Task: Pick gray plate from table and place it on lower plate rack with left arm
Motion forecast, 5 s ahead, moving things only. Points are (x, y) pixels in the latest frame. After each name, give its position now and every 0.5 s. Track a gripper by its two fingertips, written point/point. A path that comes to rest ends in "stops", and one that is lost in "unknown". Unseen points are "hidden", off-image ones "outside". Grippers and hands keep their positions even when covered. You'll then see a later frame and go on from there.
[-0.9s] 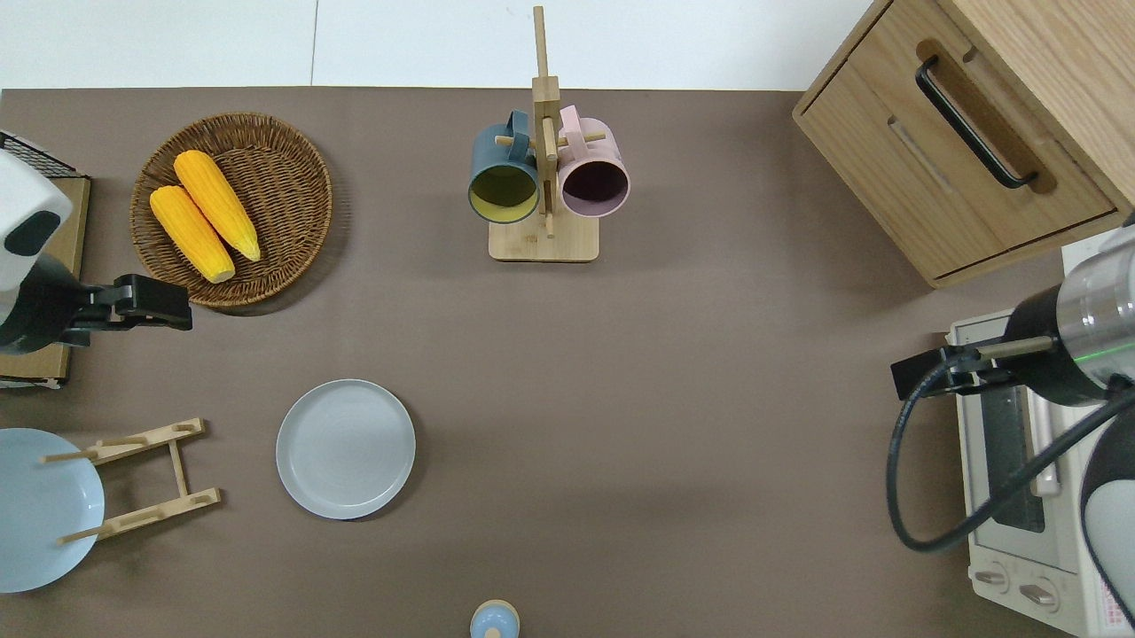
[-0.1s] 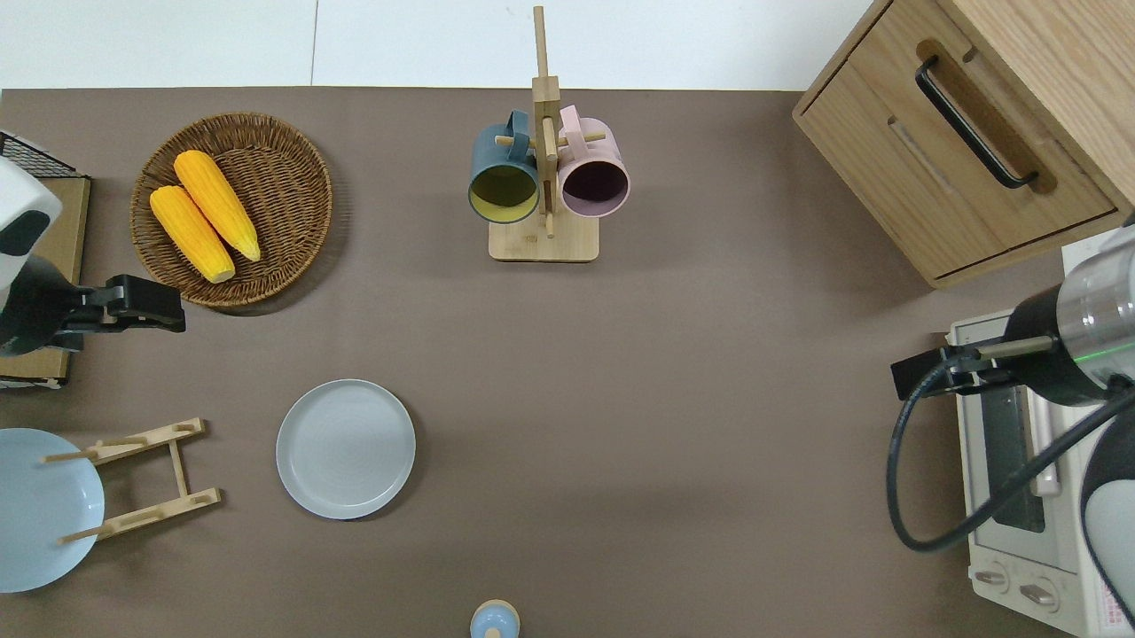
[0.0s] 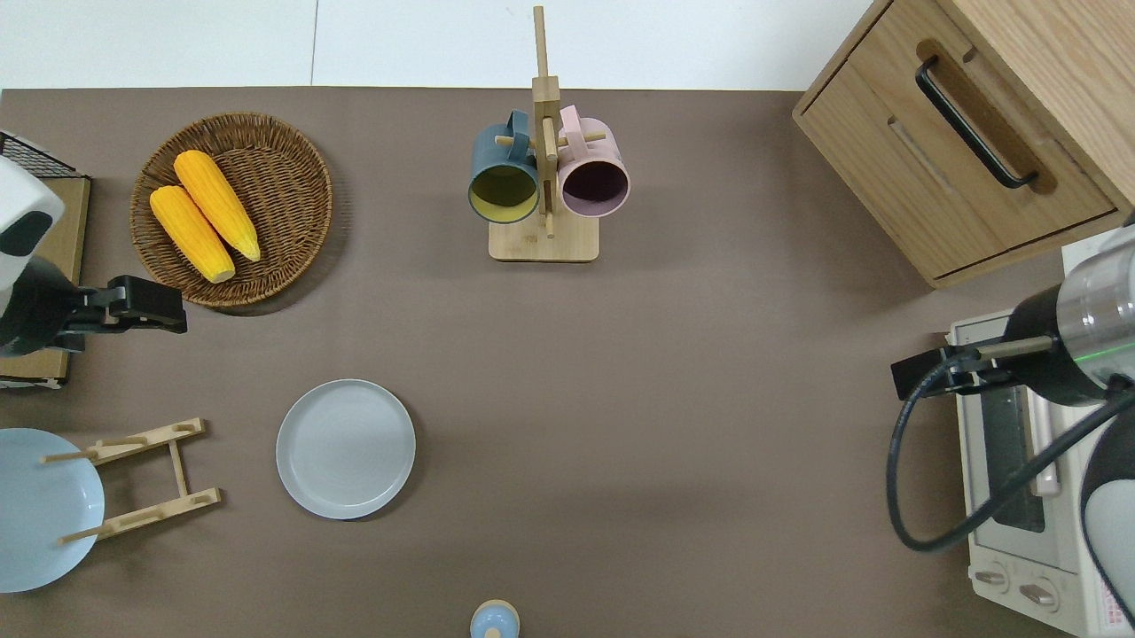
gray plate: (346, 448) (346, 448) (346, 448) (346, 448) (346, 448) (350, 447) (350, 427) (316, 408) (220, 419) (109, 465) (89, 485)
robot's left gripper: (181, 324)/(87, 342) (221, 339)/(136, 355) (265, 387)/(191, 401) (293, 432)/(225, 445) (307, 446)/(244, 459) (301, 452)/(278, 457) (288, 443)/(286, 444) (251, 421)/(249, 421) (148, 432)/(145, 433) (19, 474)/(15, 474) (3, 494)/outside

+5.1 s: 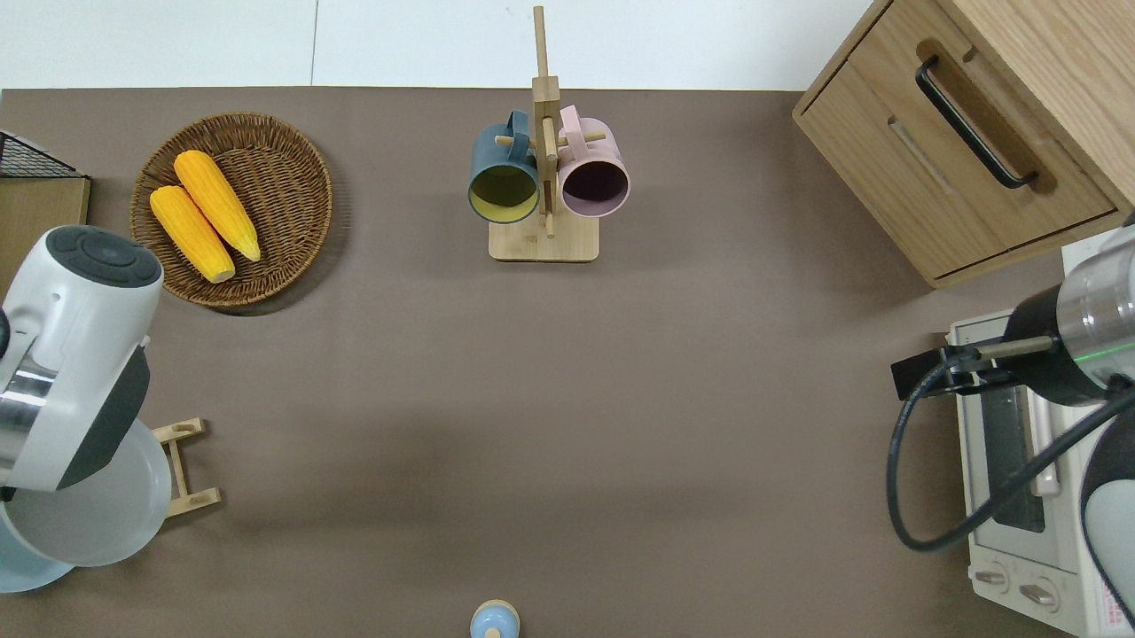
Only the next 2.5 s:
gray plate: (87, 487) (102, 485) (116, 483) (126, 482) stops
robot's left gripper: (2, 495)/outside (22, 491)/(19, 492) (57, 484)/(53, 484) (124, 467)/(48, 482) (203, 420)/(111, 449) (261, 373)/(164, 393)

